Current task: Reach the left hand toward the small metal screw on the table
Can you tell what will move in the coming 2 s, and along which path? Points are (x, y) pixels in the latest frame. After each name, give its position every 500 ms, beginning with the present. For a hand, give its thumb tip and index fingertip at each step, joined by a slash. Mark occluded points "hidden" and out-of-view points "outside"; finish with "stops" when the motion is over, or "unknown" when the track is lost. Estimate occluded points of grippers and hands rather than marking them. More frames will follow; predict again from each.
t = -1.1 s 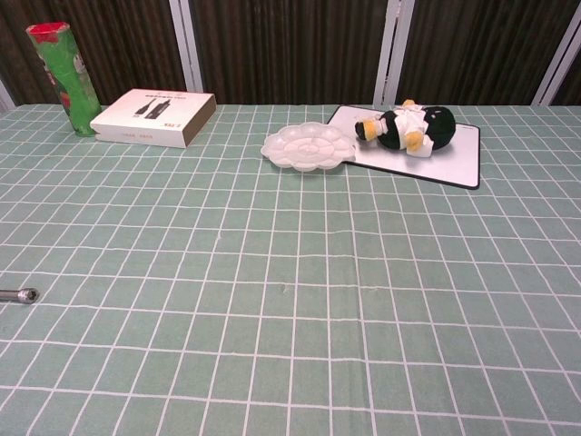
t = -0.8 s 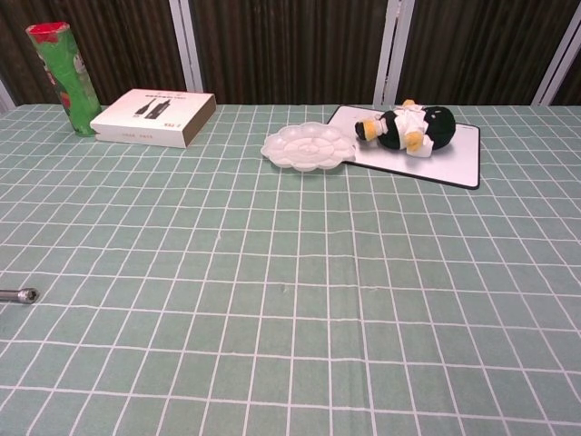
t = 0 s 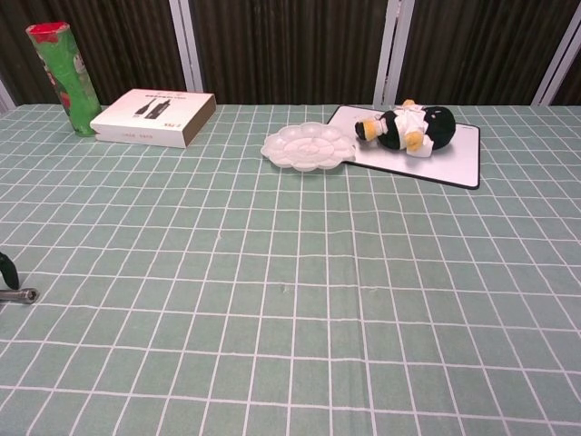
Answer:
small metal screw: (14, 295) (14, 295) (16, 291) (24, 285) (34, 283)
black robot hand: (0, 307)/(15, 287) (2, 303)/(10, 288) (4, 297)/(2, 285) (6, 286)/(6, 276) (17, 283)/(20, 271)

